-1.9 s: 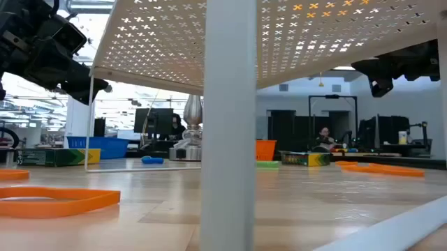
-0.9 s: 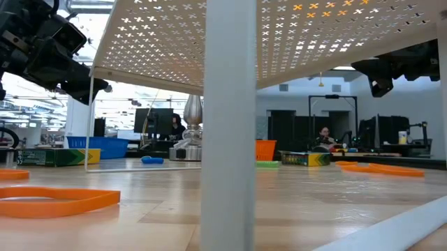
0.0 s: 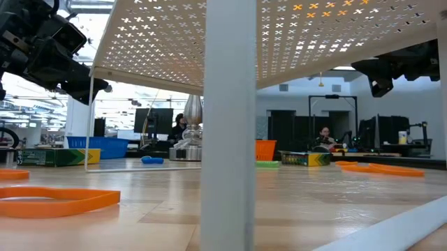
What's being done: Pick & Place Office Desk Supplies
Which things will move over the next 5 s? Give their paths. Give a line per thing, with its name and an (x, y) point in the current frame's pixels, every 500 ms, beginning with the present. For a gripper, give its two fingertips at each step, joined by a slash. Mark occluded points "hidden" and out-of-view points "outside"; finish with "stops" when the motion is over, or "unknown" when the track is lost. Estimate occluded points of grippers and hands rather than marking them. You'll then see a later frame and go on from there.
left gripper: (108, 86)/(108, 84) (78, 92)/(59, 88) (105, 71)/(78, 71) (120, 57)/(97, 57) (132, 46)/(111, 46) (127, 49)/(107, 49) (126, 50)/(105, 50) (126, 49)/(105, 49) (126, 46)/(105, 46) (126, 44)/(105, 44) (127, 42)/(106, 42)
right gripper: (351, 64)/(353, 66) (351, 64)/(353, 66) (351, 60)/(354, 63) (344, 46)/(353, 48) (333, 45)/(346, 47) (305, 93)/(312, 94) (287, 128)/(295, 131) (279, 143)/(291, 146) (278, 149)/(291, 152) (277, 152)/(290, 155) (281, 157)/(294, 159)

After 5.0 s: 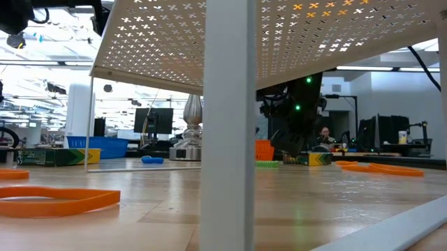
yellow and green crayon box: (307, 158) (307, 159) (318, 136) (361, 86) (423, 56) hidden hidden hidden hidden hidden hidden
left gripper: (127, 42)/(106, 42) (127, 41)/(106, 41) (129, 39)/(108, 39) (132, 36)/(111, 36) (136, 33)/(115, 33) (139, 31)/(118, 31) (140, 31)/(119, 31) (140, 31)/(119, 31) (140, 31)/(119, 31) (140, 31)/(119, 31) (136, 35)/(115, 35)
right gripper: (281, 157)/(294, 159) (288, 156)/(294, 158) (299, 119)/(304, 121) (346, 65)/(352, 66) (405, 33)/(411, 35) outside outside outside outside outside outside

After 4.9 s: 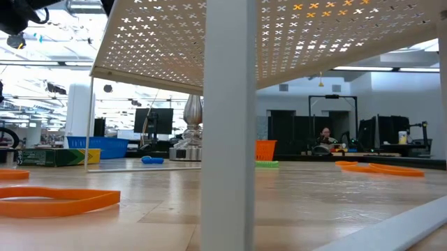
green and yellow marker box: (59, 157) (59, 157) (59, 157) (59, 157) (59, 157) (59, 157) (59, 157) (57, 157) (53, 157) (47, 156) (59, 149)
left gripper: (138, 31)/(117, 31) (129, 49)/(105, 49) (133, 56)/(103, 54) (122, 87)/(100, 93) (102, 132)/(98, 135) (100, 142)/(92, 146) (104, 146)/(96, 150) (101, 148)/(90, 153) (97, 149)/(87, 153) (90, 146)/(84, 147) (89, 128)/(85, 129)

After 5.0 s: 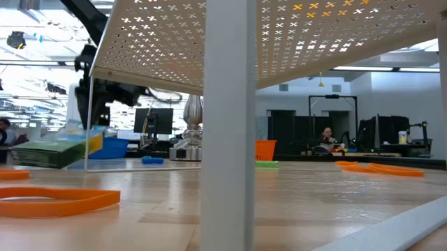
green and yellow marker box: (59, 149) (100, 113) (142, 77) hidden hidden hidden hidden hidden hidden hidden hidden
left gripper: (89, 128)/(85, 129) (116, 83)/(112, 84) (143, 38)/(139, 39) outside outside outside outside outside outside outside outside

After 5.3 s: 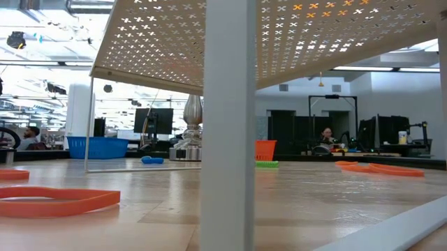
left gripper: outside outside outside outside outside (154, 27)/(129, 30) (145, 44)/(119, 48) (149, 42)/(123, 45) (153, 39)/(127, 42) (156, 35)/(131, 38) (163, 27)/(139, 30)
right gripper: outside outside outside outside (347, 41)/(371, 67) (293, 81)/(315, 103) (259, 110)/(278, 127) (245, 124)/(263, 138) (233, 137)/(250, 148) (231, 142)/(247, 152) (229, 148)/(244, 157)

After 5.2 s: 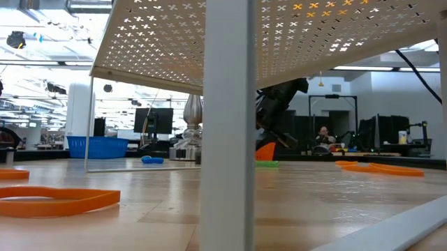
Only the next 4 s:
dark green and yellow box: (221, 158) (222, 158) hidden hidden (311, 75) hidden hidden hidden hidden
right gripper: (228, 150)/(242, 159) (232, 152)/(239, 156) (237, 125)/(241, 129) (268, 89)/(273, 93) (299, 60)/(304, 63) outside outside outside outside

